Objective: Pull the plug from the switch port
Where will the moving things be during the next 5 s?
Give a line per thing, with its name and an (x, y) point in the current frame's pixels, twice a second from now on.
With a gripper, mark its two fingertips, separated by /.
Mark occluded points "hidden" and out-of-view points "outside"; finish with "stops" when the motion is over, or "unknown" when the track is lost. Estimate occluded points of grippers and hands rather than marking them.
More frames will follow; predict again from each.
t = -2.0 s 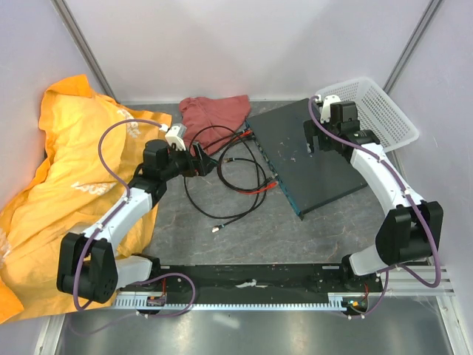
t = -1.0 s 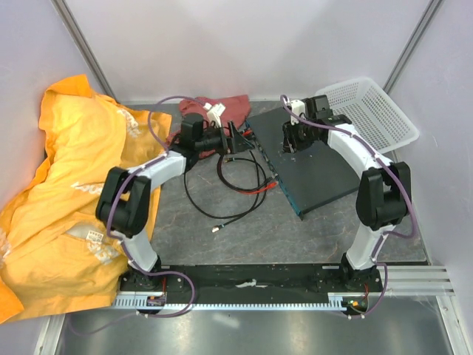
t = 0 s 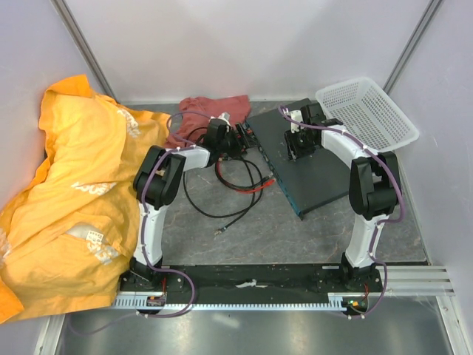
robot's left gripper: (246, 152)/(257, 144) (242, 148)/(248, 142) (251, 148)/(256, 141) (255, 146)/(259, 141) stops

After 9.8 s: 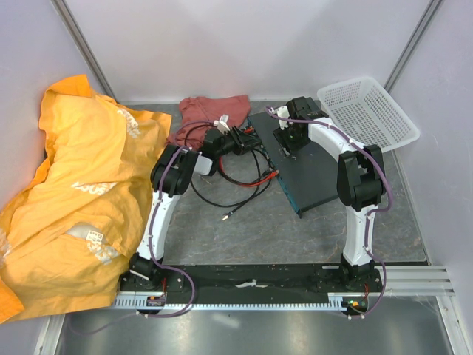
small silver plug module: (260, 141) (260, 141) (260, 141) (260, 141) (260, 141) (258, 141) (255, 142) (253, 145) (249, 151) (251, 159) (283, 172)
robot's left gripper: (259, 143)/(261, 140) (259, 142)/(260, 141) (257, 143)/(258, 141) (258, 142)/(258, 141) (260, 141)/(260, 141) (256, 142)/(256, 142) (254, 142)/(254, 142) (245, 147)/(245, 147) (241, 151)/(241, 151) (241, 158)/(241, 158) (276, 169)/(276, 169)
robot's right gripper: (284, 156)/(294, 150) (284, 156)/(293, 150) (282, 155)/(292, 149) (280, 154)/(290, 147) (280, 154)/(290, 147) (279, 154)/(289, 147) (279, 154)/(289, 147) (279, 154)/(288, 146) (274, 151)/(284, 143) (273, 149)/(282, 141) (299, 112)/(313, 104)

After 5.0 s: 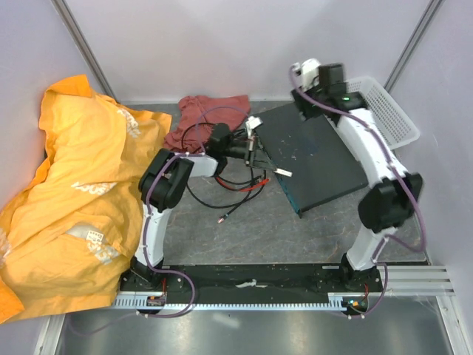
small silver plug module: (283, 172) (292, 179) (302, 186) (311, 193) (320, 200) (330, 207) (339, 213) (348, 220) (358, 227) (367, 234) (370, 236)
robot's left gripper: (276, 169)/(276, 169) (343, 194)/(343, 194) (367, 234)/(367, 234) (358, 227)/(368, 228) (303, 152)/(313, 154) (239, 144)/(247, 139) (247, 142)/(252, 140) (254, 141)/(259, 137) (257, 148)/(260, 144) (261, 147)/(262, 145) (261, 147)/(263, 145)
robot's right gripper: (299, 112)/(313, 104) (369, 111)/(392, 107) (382, 125)/(405, 124) (374, 134)/(396, 133) (346, 114)/(368, 111) (267, 147)/(283, 141) (275, 139)/(282, 138) (279, 143)/(285, 141) stops

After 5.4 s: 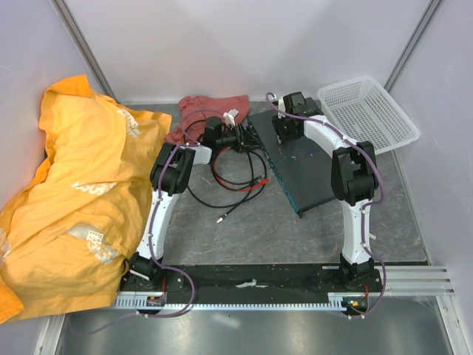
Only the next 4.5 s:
robot's left gripper: (262, 147)/(263, 145) (263, 147)/(263, 146) (263, 149)/(264, 147) (264, 149)/(264, 148) (263, 149)/(263, 149) (263, 155)/(263, 155) (261, 156)/(262, 154) (263, 150)/(264, 149) (262, 149)/(263, 147) (261, 145)/(261, 145)

